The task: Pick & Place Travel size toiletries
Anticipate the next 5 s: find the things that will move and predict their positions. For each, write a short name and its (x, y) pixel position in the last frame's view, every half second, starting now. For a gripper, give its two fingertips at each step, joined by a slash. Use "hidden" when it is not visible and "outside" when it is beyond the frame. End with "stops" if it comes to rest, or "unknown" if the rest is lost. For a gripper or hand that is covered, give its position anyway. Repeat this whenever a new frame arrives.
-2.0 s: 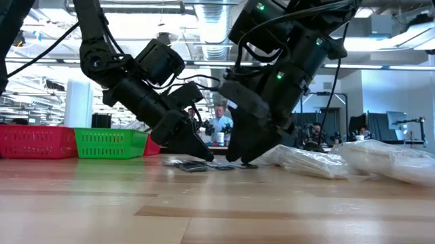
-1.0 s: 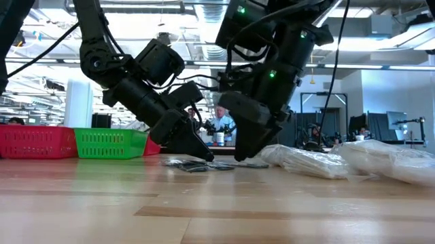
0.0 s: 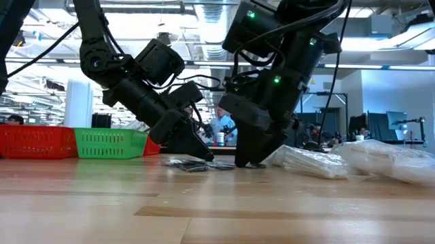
black comb in clear wrapper: (240, 165) (237, 164) (240, 164) (249, 162) (257, 148) (252, 162) (251, 163) (251, 163) (253, 163) (256, 163) (259, 162)
robot's left gripper: (212, 157)/(212, 160) (212, 157)/(212, 160) (213, 157)/(212, 159) (211, 151)/(211, 153) (210, 119)/(211, 116) (209, 121)/(209, 117) (217, 118)/(217, 115) (226, 142)/(227, 141) (229, 162)/(231, 162) (230, 167)/(232, 167) (230, 168)/(231, 168)
robot's right gripper: (244, 173)/(256, 171) (251, 181)/(258, 178) (255, 178)/(255, 178) (264, 164)/(264, 164) (272, 139)/(272, 139) (263, 112)/(263, 112) (259, 125)/(259, 125) (263, 142)/(267, 140) (269, 176)/(277, 169) (273, 177)/(281, 170) (273, 175)/(280, 169)

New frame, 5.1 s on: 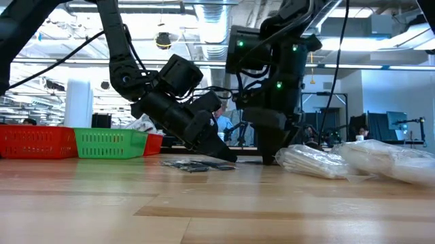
black comb in clear wrapper: (259, 162) (260, 161) (261, 161) (262, 161) (264, 161) (268, 155) (262, 129) (232, 98) (215, 87) (212, 83) (209, 82)
robot's left gripper: (230, 168)/(231, 168) (230, 168)/(231, 168) (230, 168)/(231, 168) (230, 166)/(232, 166) (231, 165)/(232, 165) (230, 165)/(231, 164) (214, 148)/(216, 147) (188, 101)/(186, 100) (191, 91)/(188, 95) (192, 87)/(189, 92) (193, 79)/(189, 85)
robot's right gripper: (275, 175)/(282, 168) (276, 177)/(283, 173) (275, 177)/(279, 175) (276, 176)/(278, 175) (274, 167)/(275, 167) (272, 153)/(272, 153) (271, 131)/(271, 131) (228, 93)/(228, 93) (218, 87)/(218, 87) (215, 82)/(215, 82) (212, 81)/(212, 81)

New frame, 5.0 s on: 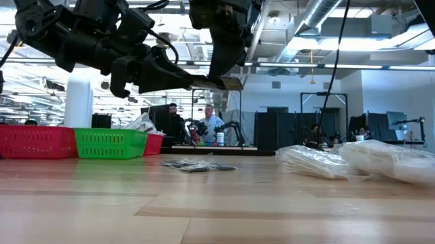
black comb in clear wrapper: (209, 82) (203, 76) (203, 75) (208, 77) (181, 89) (147, 103) (126, 114) (116, 124) hidden hidden hidden
robot's left gripper: (193, 79)/(189, 84) (192, 80)/(190, 84) (192, 78)/(189, 82) (187, 78)/(186, 79) (171, 101)/(171, 101) (133, 92)/(133, 92) (114, 107)/(114, 108) (114, 117)/(114, 117) (114, 119)/(114, 120) (114, 116)/(115, 121) (116, 102)/(118, 108)
robot's right gripper: (212, 81)/(212, 81) (205, 75)/(205, 75) (205, 73)/(205, 73) (207, 75)/(207, 75) (212, 75)/(212, 79) (211, 82)/(211, 86) (211, 90)/(211, 94) (203, 87)/(204, 90) stops

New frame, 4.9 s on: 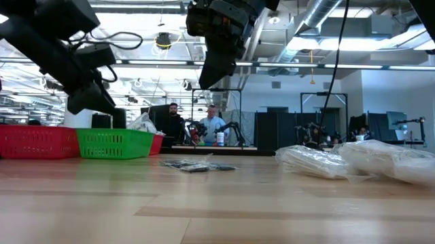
black comb in clear wrapper: (203, 165) (203, 165) (203, 165) (203, 165) (203, 165) (203, 165) (203, 165) (203, 165) (203, 165) (203, 165) (194, 165)
small dark wrapped toiletry: (191, 167) (191, 167) (191, 167) (191, 167) (191, 167) (191, 167) (191, 167) (191, 167) (191, 167) (191, 167) (148, 167)
robot's left gripper: (115, 106)/(117, 112) (116, 89)/(119, 94) (131, 91)/(130, 90) (147, 110)/(146, 109) (149, 111)/(147, 110) (147, 105)/(143, 103) (152, 103)/(148, 101) (155, 98)/(153, 95) stops
robot's right gripper: (202, 85)/(203, 88) (202, 79)/(202, 83) (210, 138)/(211, 140) (202, 140)/(203, 141) (198, 138)/(201, 138) (216, 125)/(220, 125) (225, 125)/(229, 127) (220, 135)/(225, 136) (215, 148)/(222, 148) (207, 150)/(221, 152) (191, 179)/(208, 175)

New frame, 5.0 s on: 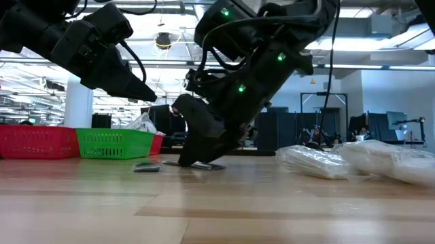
black comb in clear wrapper: (194, 165) (199, 165) (209, 163) (212, 162) (208, 127) (190, 107) (170, 89) (164, 80) (158, 78) (155, 78) (153, 77)
robot's left gripper: (156, 98)/(153, 95) (156, 98)/(153, 95) (156, 98)/(153, 95) (156, 98)/(153, 95) (157, 97)/(155, 95) (158, 85)/(156, 82) (154, 35)/(151, 28) (153, 35)/(151, 29) (149, 48)/(150, 52) (149, 64)/(147, 70) (149, 75)/(146, 80)
robot's right gripper: (191, 179)/(208, 175) (205, 182)/(219, 175) (218, 178)/(220, 177) (213, 157)/(213, 157) (207, 113)/(207, 113) (191, 98)/(191, 98) (167, 75)/(167, 75) (166, 69)/(166, 69) (162, 67)/(162, 67) (160, 68)/(160, 68) (157, 64)/(157, 64)

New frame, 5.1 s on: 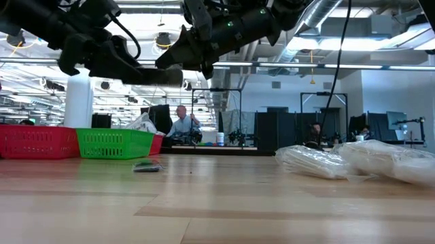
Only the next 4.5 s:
black comb in clear wrapper: (152, 77) (148, 91) (142, 103) (128, 108) (122, 119) hidden hidden hidden hidden hidden
robot's left gripper: (149, 75)/(145, 79) (144, 81)/(144, 81) (129, 102)/(129, 102) (124, 107)/(124, 107) (119, 121)/(119, 121) (117, 123)/(121, 123) (119, 118)/(127, 119) (136, 107)/(141, 106) (140, 109)/(145, 108) (144, 105)/(149, 103)
robot's right gripper: (157, 65)/(157, 65) (159, 68)/(159, 68) (168, 80)/(170, 83) (167, 79)/(169, 82) (167, 79)/(169, 82) (167, 80)/(170, 82) (169, 82)/(171, 85) (191, 108)/(194, 110) (243, 115)/(244, 118) (308, 137)/(306, 137)

